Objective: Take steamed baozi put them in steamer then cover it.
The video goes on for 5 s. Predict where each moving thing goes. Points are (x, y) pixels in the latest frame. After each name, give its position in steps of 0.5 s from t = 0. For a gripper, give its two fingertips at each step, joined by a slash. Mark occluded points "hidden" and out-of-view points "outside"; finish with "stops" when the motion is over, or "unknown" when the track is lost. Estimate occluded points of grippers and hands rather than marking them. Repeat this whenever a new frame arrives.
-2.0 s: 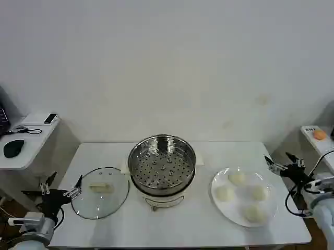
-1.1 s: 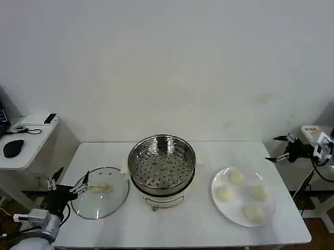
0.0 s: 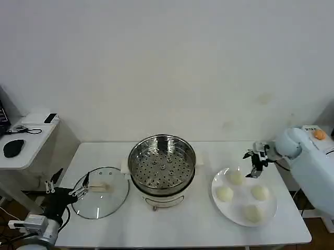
white baozi: (236, 178) (236, 178) (236, 178) (236, 177) (237, 176) (235, 169) (213, 153) (192, 138) (181, 134) (178, 135) (168, 143)
robot's left gripper: (65, 167)/(88, 170) (65, 168)/(88, 171) (64, 167)/(87, 170) (63, 168)/(86, 171) (63, 168)/(86, 171) (66, 168)/(88, 171) (65, 169)/(88, 172) (62, 172)/(85, 174) (61, 176)/(84, 178) (62, 178)/(85, 179) (61, 179)/(84, 181)
robot's right gripper: (241, 179)/(239, 163) (236, 184)/(234, 168) (237, 186)/(235, 172) (237, 186)/(235, 172) (237, 184)/(236, 173) (236, 171)/(235, 159) (213, 149)/(211, 136) (190, 138)/(184, 126) (188, 139)/(176, 133) (182, 140)/(169, 136) (172, 148)/(159, 144)

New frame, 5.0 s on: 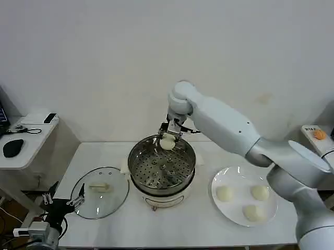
white baozi: (168, 143) (163, 148) (160, 151) stops
robot's left gripper: (61, 179)/(84, 181) (61, 181)/(84, 183) (61, 182)/(84, 183) (62, 182)/(84, 184) (63, 182)/(85, 183) (66, 177)/(89, 180) (70, 175)/(92, 179) (73, 176)/(95, 180) (72, 178)/(94, 181) stops
robot's right gripper: (172, 148)/(159, 144) (166, 154)/(153, 149) (164, 155)/(152, 151) (168, 157)/(152, 151) (168, 152)/(153, 145) (173, 140)/(162, 125) (212, 149)/(206, 131) (231, 174)/(227, 157) (231, 192)/(227, 175) (228, 198)/(224, 181) (227, 202)/(223, 186)

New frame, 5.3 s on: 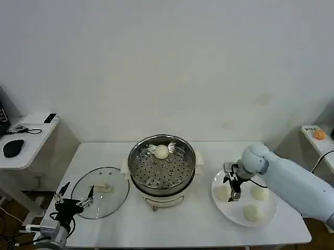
white baozi: (224, 193) (224, 193) (224, 193) (225, 191) (228, 175) (212, 147) (177, 139) (156, 152) (147, 161) (143, 166) (143, 167)
robot's left gripper: (72, 180)/(93, 183) (72, 181)/(93, 184) (72, 182)/(93, 185) (72, 181)/(93, 184) (73, 178)/(94, 181) (70, 177)/(91, 179) (68, 175)/(90, 177) (70, 176)/(91, 178) stops
robot's right gripper: (226, 203)/(222, 187) (225, 203)/(221, 187) (224, 203)/(221, 189) (226, 201)/(223, 187) (229, 181)/(226, 167) (209, 151)/(205, 137) (173, 149)/(170, 136) (155, 164)/(151, 152) (146, 171)/(142, 159) (143, 175)/(139, 160) (146, 168)/(142, 153)

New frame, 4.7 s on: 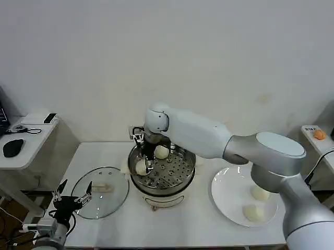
white baozi: (253, 213) (253, 213) (253, 213) (253, 213) (253, 213) (253, 213) (253, 213) (253, 213) (253, 213) (253, 213) (252, 206)
robot's right gripper: (144, 174)/(140, 159) (155, 160)/(151, 144) (198, 151)/(194, 134) (234, 171)/(229, 154) (247, 197)/(241, 180) (252, 211)/(244, 194) (256, 219)/(248, 202) (257, 221)/(249, 204) (256, 223)/(248, 207) (255, 223)/(249, 210) (255, 217)/(250, 206)

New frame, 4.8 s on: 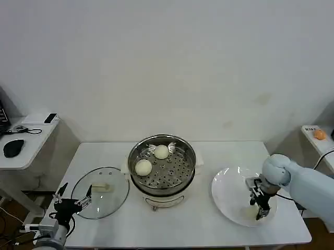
white baozi: (253, 212) (251, 197) (225, 156) (186, 142) (173, 154) (167, 168) (163, 178) stops
robot's left gripper: (70, 181)/(91, 182) (73, 179)/(94, 181) (73, 179)/(94, 181) (70, 180)/(92, 182) (67, 180)/(89, 182) (66, 180)/(88, 182) (66, 180)/(88, 181) (65, 180)/(88, 181) (66, 179)/(88, 180) (72, 175)/(94, 177) (79, 176)/(100, 179)
robot's right gripper: (255, 221)/(249, 209) (249, 203)/(245, 191) (222, 161)/(217, 150) (185, 151)/(178, 141) (176, 163)/(165, 156) (169, 177)/(156, 172) (170, 184)/(157, 180) (171, 187)/(153, 182) (172, 177)/(154, 171) (193, 153)/(181, 138) (235, 163)/(230, 147)

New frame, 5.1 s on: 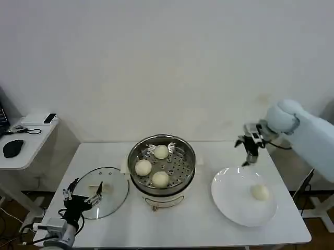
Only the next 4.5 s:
white baozi: (260, 192) (260, 192) (260, 192) (259, 192) (259, 192) (259, 192) (260, 191) (259, 181) (217, 153) (174, 143)
robot's left gripper: (80, 176)/(102, 179) (82, 180)/(102, 183) (82, 182)/(103, 185) (81, 182)/(102, 186) (81, 182)/(101, 185) (80, 183)/(101, 186) (81, 183)/(102, 186) (81, 180)/(102, 183) (79, 176)/(100, 179) (75, 170)/(97, 173)
robot's right gripper: (240, 169)/(235, 153) (253, 188)/(248, 172) (264, 200)/(258, 184) (264, 201)/(257, 185) (262, 202)/(256, 187) (262, 203)/(256, 188) (262, 202)/(257, 189) (259, 190)/(254, 176) (213, 162)/(210, 147) (174, 153)/(171, 139)

